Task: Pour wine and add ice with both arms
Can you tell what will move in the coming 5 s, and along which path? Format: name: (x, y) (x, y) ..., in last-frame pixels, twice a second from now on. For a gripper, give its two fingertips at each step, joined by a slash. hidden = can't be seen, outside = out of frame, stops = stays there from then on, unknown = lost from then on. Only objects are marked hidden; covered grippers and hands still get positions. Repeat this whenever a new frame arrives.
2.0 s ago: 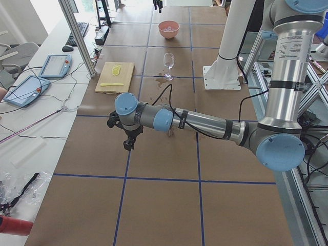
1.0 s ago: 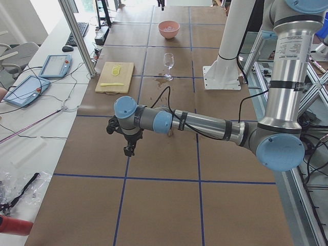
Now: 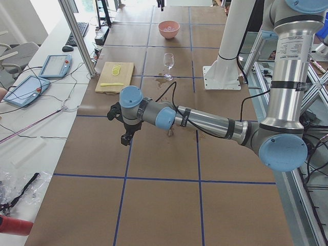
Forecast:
robot's left gripper: (129, 144)/(139, 130) (142, 144)/(151, 130) (167, 144)/(173, 130) (179, 145)/(183, 132) (185, 140)/(188, 127) (178, 136)/(181, 123) (171, 136)/(173, 125) (168, 135)/(170, 124) (167, 134)/(168, 125) (166, 133)/(167, 127) (165, 130)/(165, 127)

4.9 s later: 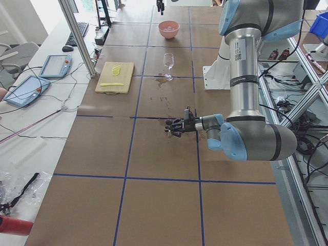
steel jigger: (169, 128) (170, 110) (170, 92) (169, 76) (167, 68) (165, 61) (165, 59) (165, 58) stops
robot's left gripper: (165, 131)/(165, 128) (165, 116)/(165, 114) (166, 96)/(167, 94) (166, 75)/(167, 74) (161, 66)/(163, 66) (160, 62)/(162, 62) (161, 60)/(162, 61) (161, 58)/(163, 60) (161, 57)/(162, 59) stops

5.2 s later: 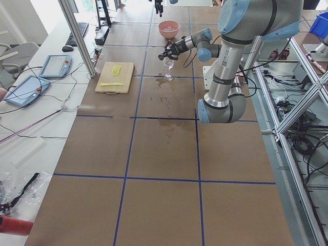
steel jigger: (165, 55) (164, 56) (163, 75) (164, 94) (164, 104) (164, 115) (165, 118) (166, 119) stops
robot's left gripper: (161, 55)/(162, 58) (159, 58)/(161, 60) (159, 76)/(161, 76) (160, 103)/(162, 102) (161, 118)/(162, 115) (161, 119)/(162, 117) (163, 120)/(164, 118) (164, 122)/(164, 119) (164, 121)/(165, 118) (164, 122)/(166, 116) (167, 127)/(173, 117)

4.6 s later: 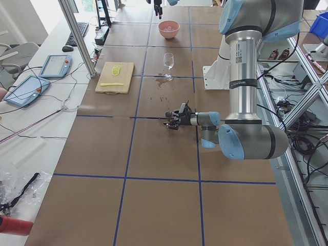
clear ice cube: (168, 29) (168, 29) (168, 29) (168, 29) (168, 29) (168, 29) (168, 29) (167, 28) (166, 26) (158, 24) (160, 33)
robot's left gripper: (164, 123)/(167, 116) (170, 127)/(176, 117) (178, 135)/(185, 125) (172, 148)/(181, 139) (162, 156)/(172, 146) (159, 158)/(168, 148) (156, 158)/(165, 148) (156, 156)/(164, 146) stops
robot's right gripper: (160, 21)/(157, 19) (160, 21)/(157, 19) (159, 21)/(157, 18) (161, 22)/(161, 19) (168, 28)/(168, 24) (168, 31)/(169, 28) (168, 32)/(168, 29) (169, 31)/(169, 30) (167, 29)/(167, 28) (159, 26)/(159, 26) (155, 36)/(156, 35)

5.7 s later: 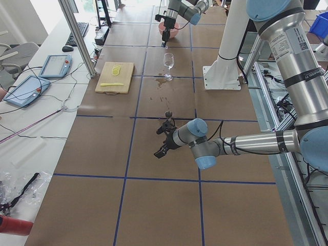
clear ice cube: (163, 47) (166, 51) (168, 59) (169, 65) stops
robot's left gripper: (155, 155)/(164, 144) (155, 154)/(164, 143) (155, 154)/(164, 143) (156, 156)/(164, 145) (158, 159)/(166, 148) (143, 160)/(152, 148) (137, 158)/(146, 144) (128, 157)/(138, 142) (133, 163)/(141, 147) stops
robot's right gripper: (162, 48)/(163, 48) (165, 52)/(166, 52) (166, 53)/(167, 54) (164, 46)/(167, 47) (159, 30)/(161, 29) (156, 21)/(156, 18) (157, 15)/(155, 12) (158, 10)/(156, 6) stops

